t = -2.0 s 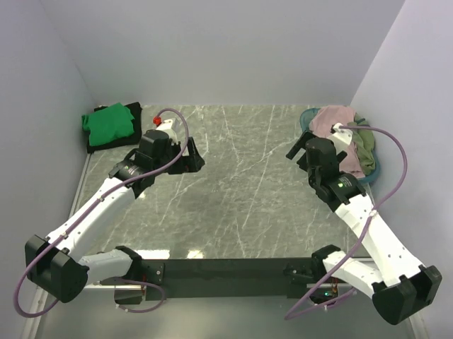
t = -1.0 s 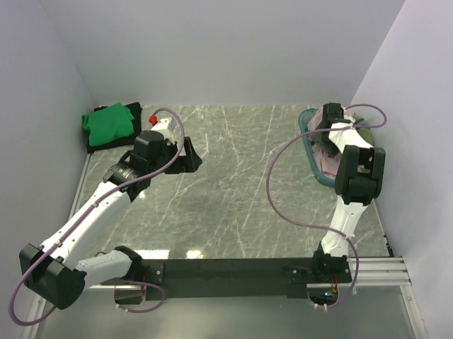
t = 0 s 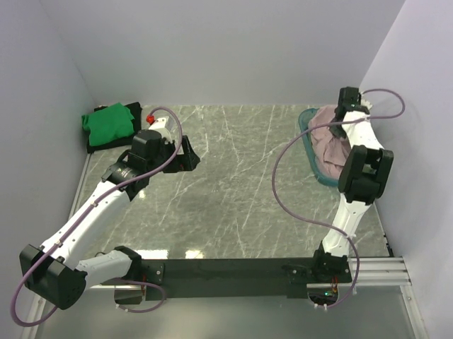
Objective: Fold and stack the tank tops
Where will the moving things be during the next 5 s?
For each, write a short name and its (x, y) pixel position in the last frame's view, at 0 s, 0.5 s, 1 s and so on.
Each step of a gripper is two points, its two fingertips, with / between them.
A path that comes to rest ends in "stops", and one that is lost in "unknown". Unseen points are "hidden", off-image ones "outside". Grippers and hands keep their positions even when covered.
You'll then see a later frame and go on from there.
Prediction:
pink tank top: (334, 141) (329, 123) (294, 123) (248, 175) (228, 199) (228, 197) (228, 197) (229, 197) (233, 198) (235, 204) (240, 216)
robot's left gripper: (177, 160)/(199, 159) (175, 159)/(197, 158) (159, 152)/(183, 148) (156, 153)/(178, 145) (155, 174)/(172, 162) (164, 188)/(179, 178) (163, 188)/(178, 178) (162, 193)/(176, 182) (161, 194)/(175, 183) (167, 206)/(180, 197) (176, 220)/(188, 214)
robot's right gripper: (336, 135)/(336, 135) (359, 75)/(359, 75) (297, 59)/(297, 59) (206, 147)/(206, 147) (195, 180)/(212, 176) (209, 226)/(224, 223) (209, 214)/(225, 215) (216, 216)/(226, 217) (234, 212)/(234, 212) (242, 225)/(242, 225) (255, 261)/(261, 260)

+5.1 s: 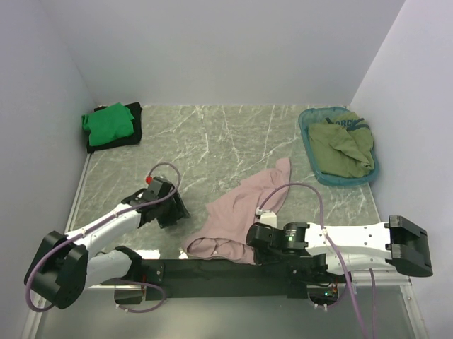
pink tank top: (241, 218) (241, 205) (241, 189) (241, 187) (240, 188) (239, 188) (239, 188) (239, 185) (237, 174) (233, 128) (218, 107)
robot's left gripper: (176, 222)/(189, 216) (175, 227)/(192, 219) (188, 207)/(199, 202) (200, 239)/(212, 236) (201, 235)/(206, 234) (198, 232)/(199, 232) (197, 231)/(197, 231) (197, 218)/(197, 218) (192, 178)/(192, 178) (182, 80)/(182, 80) (131, 34)/(131, 34)
robot's right gripper: (255, 260)/(261, 259) (260, 235)/(260, 235) (257, 182)/(257, 182) (268, 203)/(268, 203) (260, 210)/(265, 210) (262, 213)/(272, 216) (259, 216)/(268, 219) (263, 212)/(265, 213) (259, 172)/(259, 172) (277, 86)/(277, 86) (308, 50)/(308, 50)

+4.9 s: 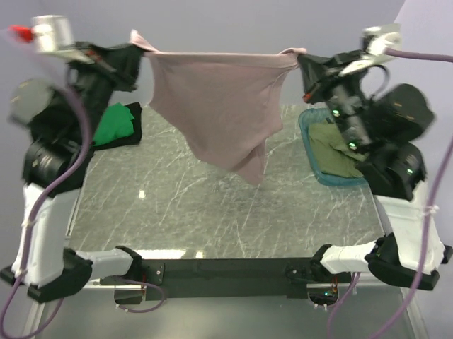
pink tank top: (221, 105) (200, 123) (217, 92) (221, 106) (227, 149) (224, 166) (211, 172) stops
robot's left gripper: (142, 41)/(142, 41) (146, 24)/(146, 24) (176, 21)/(176, 21) (171, 92)/(171, 92) (189, 194)/(189, 194) (167, 205)/(167, 205) (137, 194)/(144, 181) (135, 181)/(149, 163) (160, 219)/(177, 203) (175, 227)/(194, 213) (175, 232)/(194, 220)
robot's right gripper: (303, 52)/(303, 52) (285, 59)/(285, 59) (260, 37)/(260, 37) (258, 97)/(258, 97) (248, 204)/(248, 204) (232, 231)/(232, 231) (188, 228)/(198, 224) (227, 179)/(240, 179) (275, 154)/(286, 158) (279, 145)/(289, 148) (280, 148)/(289, 151)

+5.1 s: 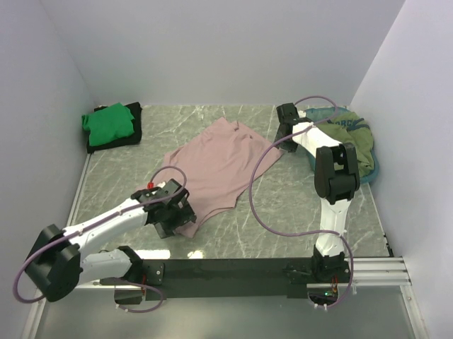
pink tank top: (210, 174) (210, 174) (210, 174) (210, 174) (211, 173) (211, 171) (207, 158) (204, 131) (205, 91) (210, 101) (213, 138)
robot's left gripper: (174, 234)/(194, 222) (177, 240)/(192, 231) (184, 234)/(186, 233) (183, 230)/(183, 230) (180, 225)/(180, 225) (176, 219)/(176, 219) (166, 179)/(166, 179) (174, 91)/(174, 91) (135, 57)/(135, 57) (140, 76)/(140, 76) (142, 144)/(142, 144)
robot's right gripper: (280, 148)/(288, 151) (280, 151)/(287, 153) (279, 155)/(288, 157) (276, 153)/(286, 156) (277, 153)/(284, 155) (281, 156)/(281, 156) (284, 169)/(284, 169) (269, 122)/(269, 122) (280, 75)/(280, 75) (283, 80)/(283, 80) (281, 154)/(281, 154)

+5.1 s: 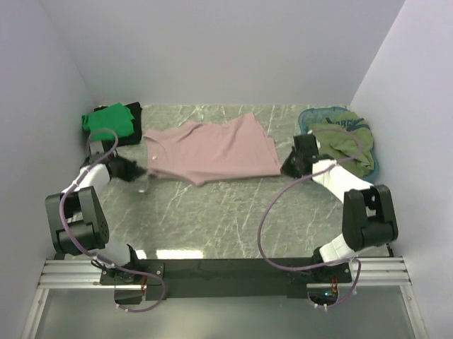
pink tank top: (213, 150) (208, 168) (206, 176) (206, 177) (206, 177) (205, 179) (204, 182) (203, 186) stops
robot's left gripper: (146, 170)/(146, 170) (134, 194)/(134, 194) (127, 206)/(134, 190) (160, 193)/(174, 184) (186, 214)/(199, 211) (188, 217)/(189, 217) (185, 221)/(185, 221) (184, 227)/(184, 227) stops
robot's right gripper: (282, 171)/(282, 171) (273, 203)/(273, 203) (273, 208)/(274, 209) (266, 195)/(274, 199) (265, 194)/(274, 197) (265, 194)/(274, 196) (266, 196)/(274, 198) (255, 152)/(263, 154) (250, 142)/(257, 144) (247, 142)/(253, 144) (249, 141)/(249, 141)

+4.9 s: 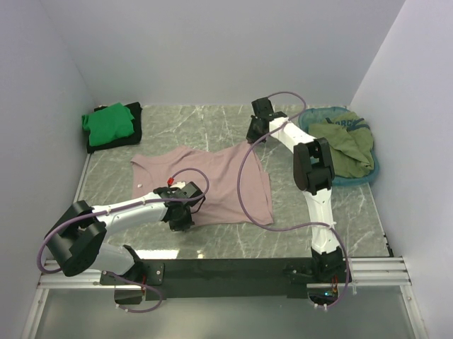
robot's left gripper: (185, 229)/(185, 229) (184, 231)/(184, 231) (185, 234)/(185, 234) (190, 217)/(207, 215) (185, 158)/(196, 153) (183, 146)/(193, 144) (186, 148)/(194, 146) (190, 146)/(190, 146) (190, 145)/(190, 145) (190, 144)/(190, 144) (186, 141)/(186, 141)
robot's right gripper: (249, 142)/(249, 142) (255, 131)/(255, 131) (263, 129)/(263, 129) (266, 138)/(274, 141) (277, 147)/(285, 150) (267, 185)/(276, 187) (270, 195)/(279, 197) (269, 207)/(277, 209) (266, 211)/(274, 213) (271, 215)/(271, 215) (274, 219)/(274, 219)

